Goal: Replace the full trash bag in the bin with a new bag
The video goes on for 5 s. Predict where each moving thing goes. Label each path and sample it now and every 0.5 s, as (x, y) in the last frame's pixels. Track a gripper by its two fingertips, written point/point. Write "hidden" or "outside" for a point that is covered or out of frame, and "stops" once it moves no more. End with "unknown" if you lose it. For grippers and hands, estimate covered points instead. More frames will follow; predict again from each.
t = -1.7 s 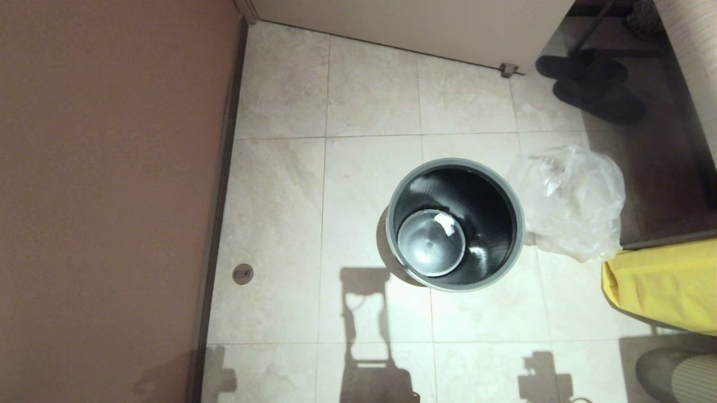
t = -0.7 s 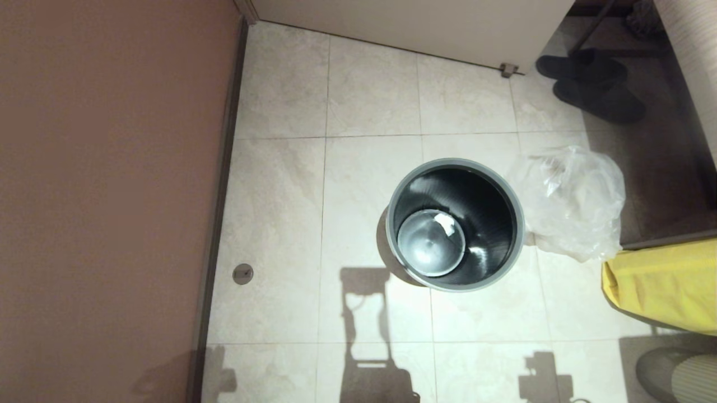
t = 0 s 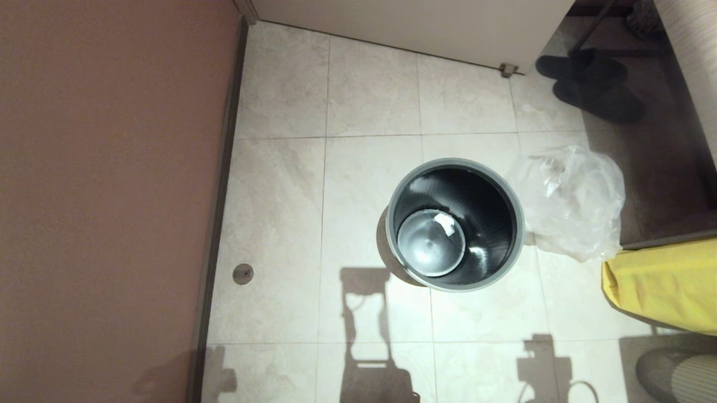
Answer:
clear plastic trash bag: (569, 201) (569, 201) (569, 201) (569, 201) (569, 201) (569, 201) (569, 201) (569, 201) (579, 197) (602, 186) (618, 152)
robot's right gripper: outside outside (709, 161)/(711, 161) (606, 184)/(607, 184) (586, 186)/(620, 180) (597, 193)/(652, 184) (582, 219)/(637, 214) (579, 225)/(603, 223) (604, 221)/(605, 221) (654, 179)/(655, 179) outside

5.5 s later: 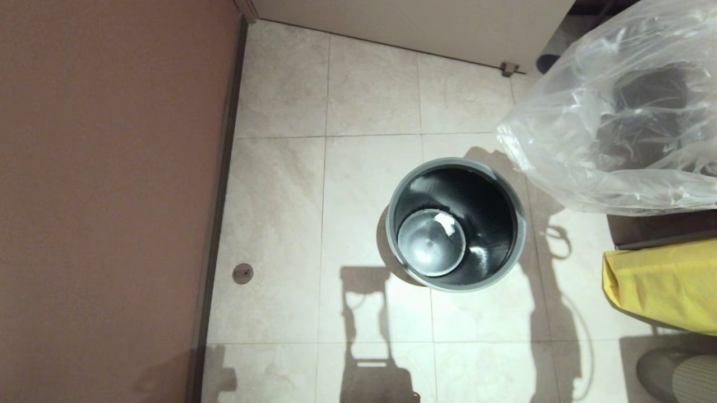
clear plastic trash bag: (631, 115) (614, 138) (596, 169) (548, 207) (499, 236) (460, 237) (445, 223) (448, 222) (453, 218) (473, 196) (483, 149)
robot's right gripper: outside outside outside (661, 140)/(661, 143) (542, 212)/(541, 213) (481, 216)/(481, 217) (453, 191)/(453, 192) (436, 179)/(436, 180) (484, 164)/(483, 165) (492, 130)/(491, 131) (531, 37)/(528, 40)

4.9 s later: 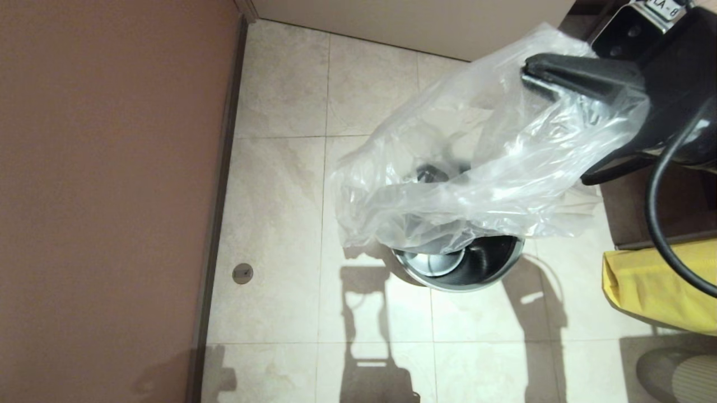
clear plastic trash bag: (484, 152) (477, 129) (469, 146) (462, 166) (488, 172) (515, 179) (517, 191) (509, 203) (501, 216) (502, 222) (505, 228)
robot's right gripper: (520, 56)/(518, 58) (525, 23)/(522, 26) (490, 143)/(489, 144) (522, 166)/(521, 167) (566, 161)/(565, 162) (585, 172)/(585, 173) (592, 178)/(591, 179) (575, 195)/(574, 196) (570, 192)/(564, 199) (601, 179)/(575, 207) (635, 168)/(597, 206)

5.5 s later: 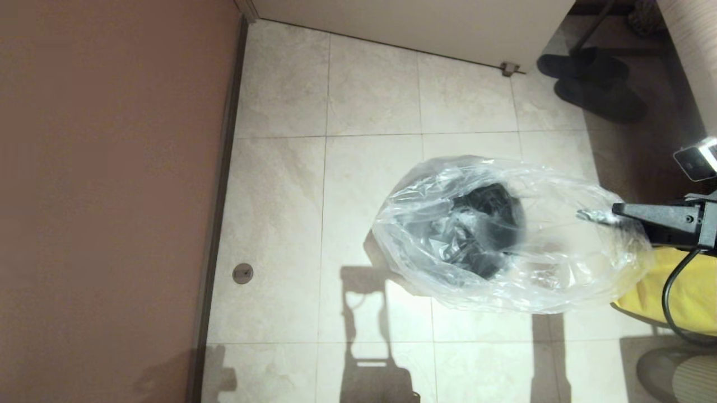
clear plastic trash bag: (507, 234) (511, 234) (512, 233) (507, 226) (501, 219) (497, 217) (493, 217) (491, 218) (489, 219) (488, 219) (480, 223)
robot's right gripper: (609, 202)/(576, 208) (620, 218)/(592, 202) (625, 227)/(605, 200) (634, 204)/(637, 190) (683, 183)/(688, 179) (655, 158)/(655, 158) (554, 181)/(554, 181) (476, 223)/(477, 223) (447, 202)/(448, 202) (454, 213)/(455, 212) (434, 237)/(435, 237)

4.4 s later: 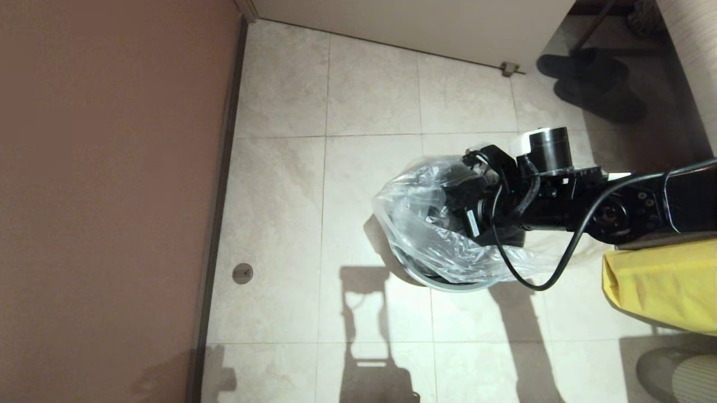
clear plastic trash bag: (488, 219) (482, 222) (475, 226) (473, 228) (472, 229) (477, 229) stops
robot's left gripper: outside outside outside outside outside outside outside outside outside outside (35, 386)/(36, 387)
robot's right gripper: (455, 210)/(456, 210) (438, 234)/(439, 233) (421, 247)/(421, 246) (416, 252)/(416, 252) (423, 236)/(424, 235) (447, 225)/(448, 225) (468, 223)/(469, 223) (521, 221)/(522, 221) (592, 245)/(593, 246) (632, 260)/(634, 261) (648, 275)/(649, 276)

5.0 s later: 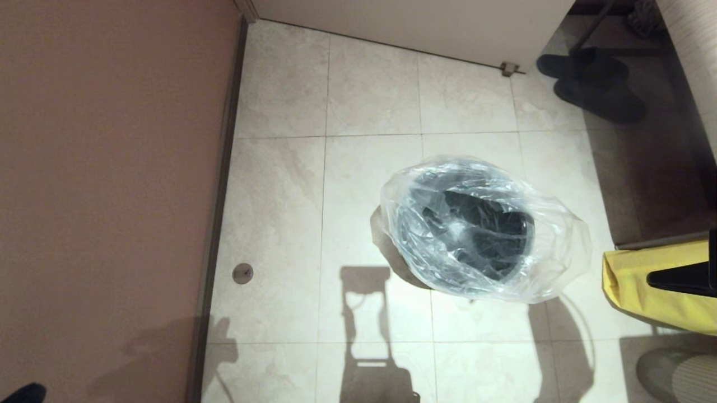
robot's left gripper: (35, 386)/(36, 387) (186, 266)/(187, 266) (322, 214)/(323, 214) (349, 218)/(350, 218) (372, 189)/(373, 189) (404, 202)/(404, 202) (392, 226)/(393, 226) (395, 222)/(396, 222) (395, 226)/(396, 226) (395, 231)/(396, 231) (396, 241)/(397, 241)
robot's right gripper: (648, 275)/(649, 276) (658, 277)/(659, 278) (655, 288)/(656, 288) (635, 292)/(636, 293) (604, 291)/(605, 292) (593, 295)/(594, 295) (589, 296)/(591, 296) (586, 295)/(588, 295) (587, 294)/(589, 294) (570, 273)/(571, 273) (538, 268)/(539, 269)

